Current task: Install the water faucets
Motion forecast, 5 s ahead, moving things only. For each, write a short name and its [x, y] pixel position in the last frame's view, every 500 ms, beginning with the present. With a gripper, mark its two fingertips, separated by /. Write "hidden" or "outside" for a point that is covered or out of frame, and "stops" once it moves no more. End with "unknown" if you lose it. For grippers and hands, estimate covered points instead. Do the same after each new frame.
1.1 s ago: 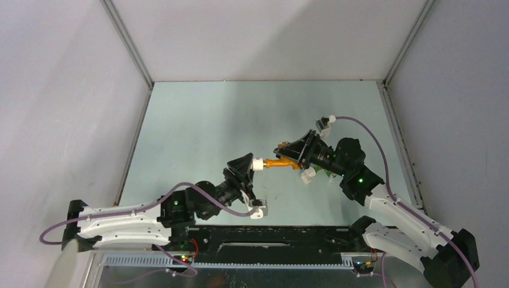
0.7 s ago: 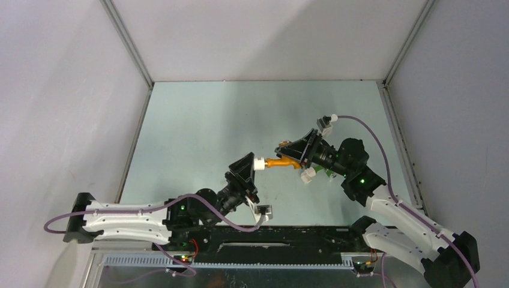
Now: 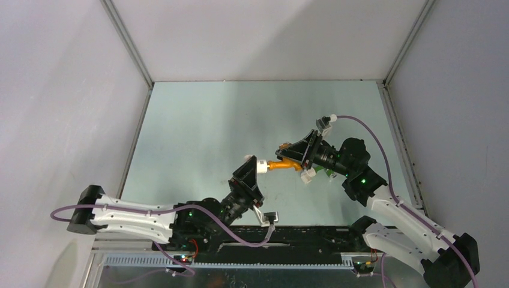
orange faucet: [285, 161] [285, 162] [284, 165] [286, 162] [286, 164] [275, 174] [270, 180] stops
white elbow fitting: [257, 165] [258, 165] [253, 169] [257, 167] [259, 168] [252, 182] [247, 189] stops
robot's left gripper: [258, 159]/[258, 163] [260, 160]/[259, 164] [277, 173]/[272, 180] [276, 173]/[271, 184] [269, 175]/[272, 195] [259, 157]/[270, 183] [260, 157]/[271, 183] [256, 149]/[271, 175] [220, 129]/[241, 141] [177, 139]/[199, 137] [169, 143]/[191, 139]
robot's right gripper: [276, 152]/[277, 155] [276, 153]/[277, 156] [275, 155]/[277, 159] [279, 153]/[281, 157] [278, 156]/[282, 158] [265, 169]/[271, 171] [260, 175]/[266, 177] [256, 172]/[270, 175] [289, 156]/[306, 160] [329, 134]/[349, 139] [339, 141]/[361, 144]

